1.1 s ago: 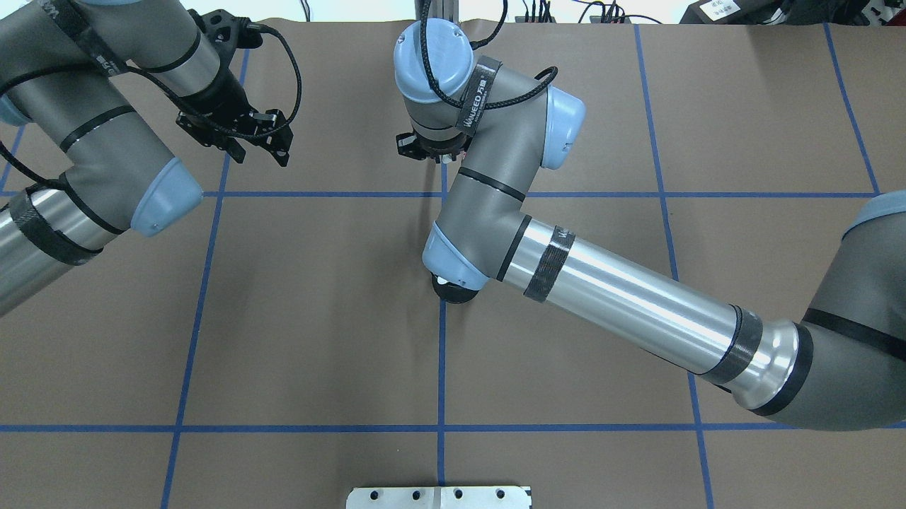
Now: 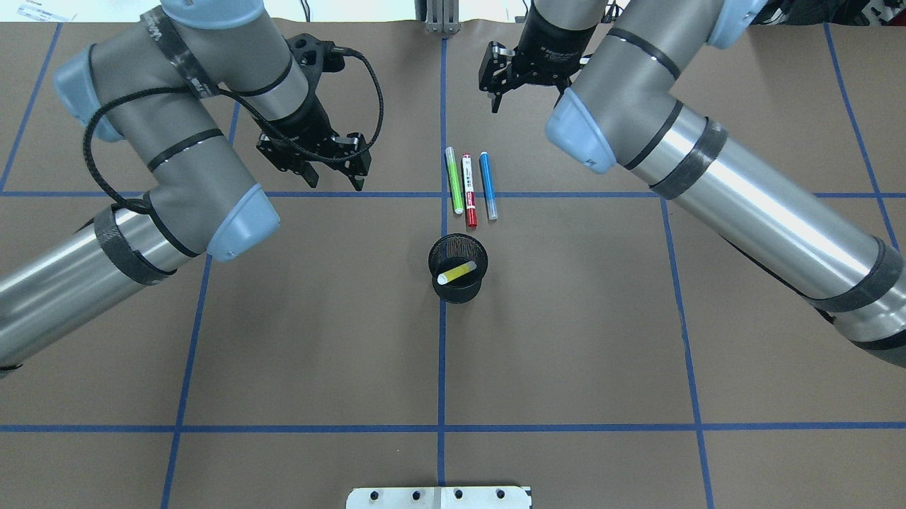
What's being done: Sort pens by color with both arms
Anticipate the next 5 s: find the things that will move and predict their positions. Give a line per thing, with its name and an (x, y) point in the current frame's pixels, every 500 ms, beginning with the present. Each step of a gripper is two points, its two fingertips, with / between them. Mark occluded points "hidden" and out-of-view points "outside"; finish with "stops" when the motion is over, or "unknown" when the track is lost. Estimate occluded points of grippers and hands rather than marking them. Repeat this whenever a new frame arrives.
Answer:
robot's left gripper: (318, 182)/(359, 186) (386, 229)/(428, 238) (418, 264)/(455, 277) (427, 271)/(456, 282) (434, 275)/(453, 282) (440, 280)/(450, 284) (444, 271)/(455, 276) (419, 230)/(430, 235) (394, 170)/(406, 171) (403, 152)/(414, 150) (429, 178)/(439, 176)
robot's right gripper: (496, 109)/(553, 115) (547, 80)/(606, 92) (558, 72)/(617, 84) stops

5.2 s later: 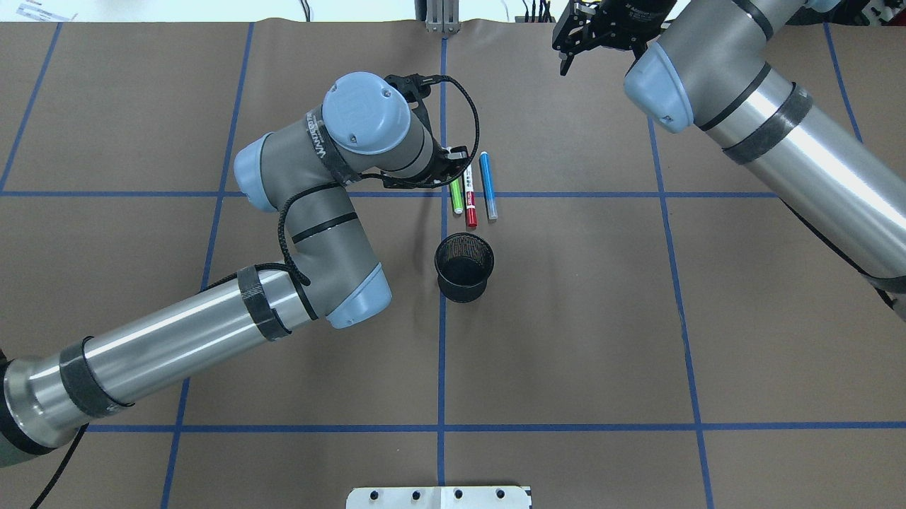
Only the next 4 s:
robot's left gripper: (437, 181)/(447, 178) (439, 168)/(450, 166) (427, 162)/(437, 160) (423, 165)/(441, 162) (400, 155)/(450, 150) (298, 98)/(353, 99) (104, 40)/(158, 49) outside outside
robot's right gripper: (565, 73)/(623, 84) (565, 74)/(624, 86) (565, 74)/(624, 85) (564, 72)/(623, 83) (563, 70)/(621, 80) (575, 66)/(631, 73) (665, 54)/(718, 56) (792, 63)/(845, 63) (890, 120)/outside

